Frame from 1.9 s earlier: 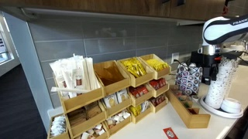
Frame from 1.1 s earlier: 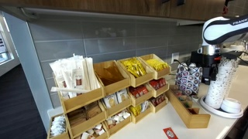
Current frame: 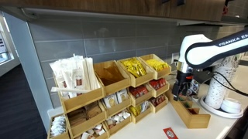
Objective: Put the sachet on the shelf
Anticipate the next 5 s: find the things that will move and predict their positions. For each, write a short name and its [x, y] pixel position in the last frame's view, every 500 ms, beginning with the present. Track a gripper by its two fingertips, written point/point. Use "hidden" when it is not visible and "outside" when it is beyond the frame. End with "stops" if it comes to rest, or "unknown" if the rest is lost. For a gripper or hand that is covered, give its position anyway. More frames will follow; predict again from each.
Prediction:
red sachet: [170, 134] [170, 134] [170, 134] [170, 134] [170, 134] [170, 134] [170, 134] [171, 134] [169, 132] [167, 123] [165, 114]
gripper: [184, 95]/[176, 100] [185, 101]/[177, 107] [185, 123]/[177, 129] [178, 121]/[169, 128] [176, 123]/[167, 129] [176, 128]/[167, 134] [174, 130]/[166, 136] [171, 131]/[168, 133] [168, 130]/[168, 130] [166, 119]/[166, 119] [166, 112]/[165, 112]

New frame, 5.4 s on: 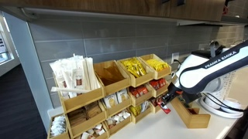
red sachet: [163, 106] [163, 100] [163, 93] [162, 88] [160, 86] [158, 84] [156, 83] [155, 84] stops
gripper: [163, 106]/[163, 106] [161, 95]/[161, 95] [162, 90]/[162, 90] [161, 85]/[160, 85] [158, 83]/[158, 83] [157, 82]/[157, 82] [155, 82]/[155, 82] [155, 83]/[153, 84] [159, 83]/[155, 84] [166, 81]/[162, 84] [173, 82]/[170, 86]

